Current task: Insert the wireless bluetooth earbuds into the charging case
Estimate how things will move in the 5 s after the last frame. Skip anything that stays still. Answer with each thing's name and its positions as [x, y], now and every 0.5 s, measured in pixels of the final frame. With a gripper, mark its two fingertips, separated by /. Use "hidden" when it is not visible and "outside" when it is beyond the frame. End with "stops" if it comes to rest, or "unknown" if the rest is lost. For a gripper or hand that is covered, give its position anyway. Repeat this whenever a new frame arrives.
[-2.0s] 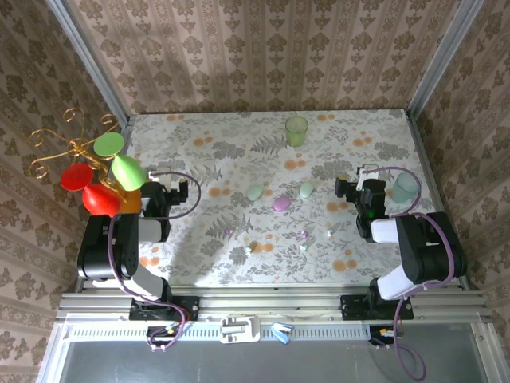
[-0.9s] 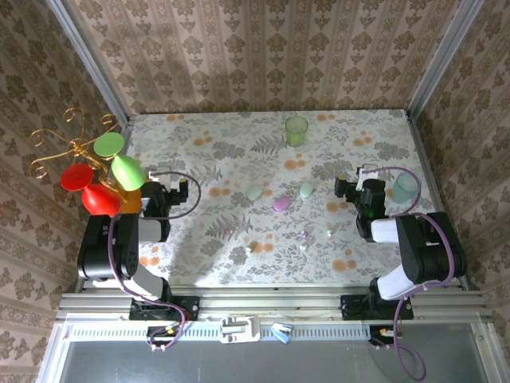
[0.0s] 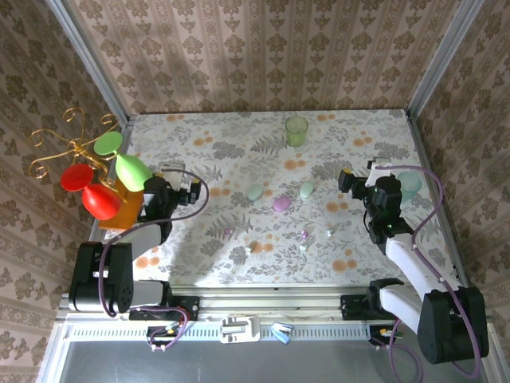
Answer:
robot's left gripper: [167, 174]/[195, 180] [176, 178]/[202, 186] [209, 174]/[230, 192] [230, 169]/[252, 182] [244, 187]/[261, 186] [263, 196]/[278, 191] [226, 181]/[244, 175] [210, 182]/[230, 176] [209, 183]/[229, 177] [209, 183]/[229, 177] [212, 178]/[235, 174]
robot's right gripper: [347, 169]/[376, 171] [346, 169]/[374, 173] [333, 170]/[360, 173] [315, 177]/[341, 179] [312, 181]/[337, 184] [312, 181]/[337, 185] [285, 187]/[309, 187] [263, 194]/[282, 191] [265, 196]/[277, 194] [266, 199]/[278, 196] [268, 202]/[277, 198]

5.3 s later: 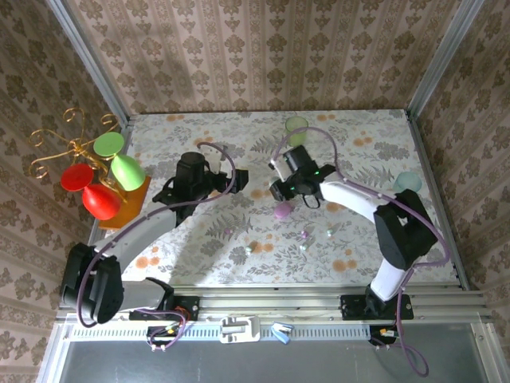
mint green charging case: [275, 184] [279, 183] [270, 189] [264, 193] [264, 194] [264, 193] [265, 192] [265, 191] stops
robot's left gripper: [221, 164]/[245, 171] [240, 167]/[256, 188] [259, 187]/[261, 209] [263, 192]/[263, 207] [264, 193]/[264, 203] [265, 193]/[264, 205] [265, 194]/[264, 202] stops
robot's right gripper: [275, 191]/[282, 186] [280, 190]/[285, 184] [271, 198]/[273, 190] [268, 201]/[268, 191] [268, 204]/[268, 195] [268, 204]/[268, 195] [268, 205]/[269, 192] [270, 199]/[272, 185] [272, 193]/[275, 179] [272, 185]/[276, 173] [274, 182]/[274, 181]

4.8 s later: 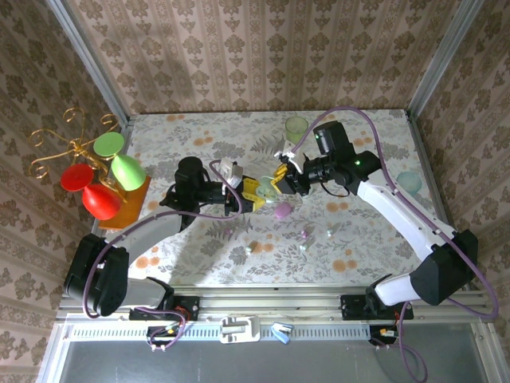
mint green charging case: [267, 188] [268, 188] [267, 187] [267, 186] [267, 186] [267, 185] [268, 183] [266, 180] [262, 177] stops
robot's left gripper: [265, 191]/[264, 200] [265, 188]/[265, 200] [266, 184]/[265, 201] [266, 186]/[266, 200] [266, 186]/[266, 200] [266, 188]/[266, 198] [266, 189]/[266, 197] [263, 184]/[263, 193] [260, 179]/[261, 188] stops
robot's right gripper: [272, 183]/[273, 179] [274, 180]/[274, 179] [273, 178]/[273, 178] [272, 179]/[273, 178] [272, 179]/[273, 178] [272, 179]/[273, 178] [271, 183]/[275, 172] [273, 185]/[282, 164] [304, 178]/[321, 171] [325, 209]/[341, 214] [324, 222]/[336, 228]

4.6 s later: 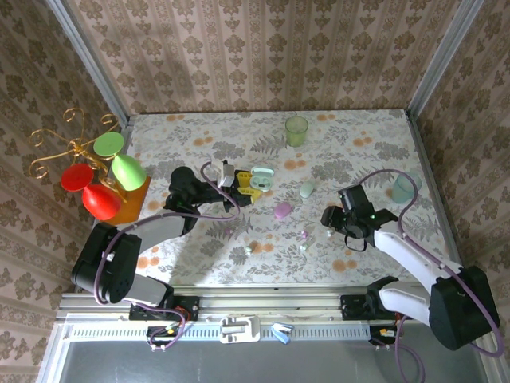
mint green earbud: [329, 233] [329, 233] [329, 233] hidden hidden hidden hidden hidden hidden hidden [310, 219]
robot's right gripper: [327, 218]/[342, 224] [323, 223]/[334, 229] [324, 226]/[331, 229] [324, 225]/[336, 227] [324, 226]/[333, 225] [323, 228]/[330, 226] [325, 229]/[331, 228] [326, 231]/[332, 229] [328, 231]/[332, 231] [325, 222]/[328, 223] [311, 214]/[315, 215]

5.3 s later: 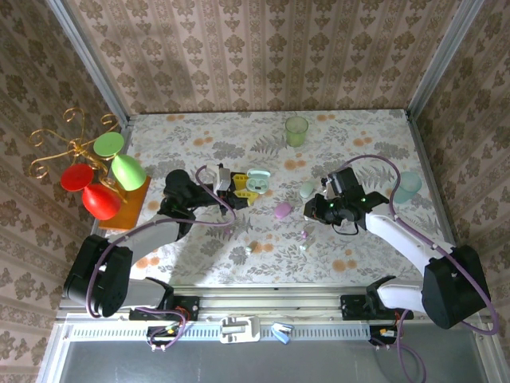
mint green charging case: [257, 180] [257, 180] [258, 181] [258, 181] [259, 182] [259, 182] [259, 182] [259, 182] [259, 182] [257, 180] [249, 171]
mint green earbud: [307, 218] [304, 216] hidden hidden [261, 188] [261, 189] [261, 189] [262, 187] [262, 187] [260, 184] [252, 175]
robot's left gripper: [256, 183]/[257, 192] [256, 183]/[257, 192] [256, 183]/[257, 193] [257, 184]/[258, 193] [257, 185]/[258, 194] [257, 185]/[258, 194] [257, 185]/[258, 194] [257, 184]/[258, 194] [257, 184]/[258, 193] [256, 183]/[257, 192] [246, 172]/[249, 181]
robot's right gripper: [305, 212]/[309, 213] [300, 208]/[303, 209] [277, 185]/[279, 185] [265, 184]/[267, 182] [265, 183]/[267, 181] [264, 183]/[266, 182] [263, 185]/[267, 182] [270, 186]/[280, 180] [308, 200]/[321, 202] [302, 231]/[313, 237] [260, 235]/[270, 235]

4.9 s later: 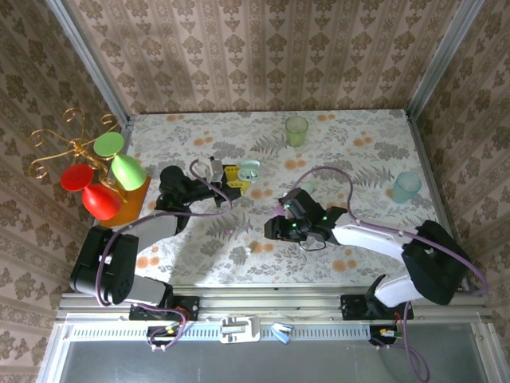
mint green charging case: [249, 171] [248, 170] [248, 169] [247, 168] [247, 168] [248, 168] [250, 165] [248, 159] stops
mint green earbud: [252, 176] [251, 174] [251, 173] [250, 172] [250, 172] [252, 172] [254, 169] [252, 164] hidden hidden hidden
mint green earbud: [248, 251] [248, 251] [247, 252] [247, 253] [247, 254] [255, 242] [265, 220] [269, 190] hidden hidden hidden
robot's left gripper: [247, 174]/[249, 182] [245, 170]/[247, 178] [245, 170]/[247, 179] [245, 170]/[247, 179] [245, 170]/[247, 179] [245, 170]/[247, 179] [247, 167]/[251, 176] [246, 161]/[251, 170] stops
robot's right gripper: [266, 233]/[277, 234] [245, 242]/[253, 241] [243, 244]/[250, 243] [244, 249]/[251, 247] [245, 250]/[250, 249] [248, 248]/[251, 248] [271, 215]/[274, 215] [266, 177]/[270, 176] [249, 159]/[252, 157] stops

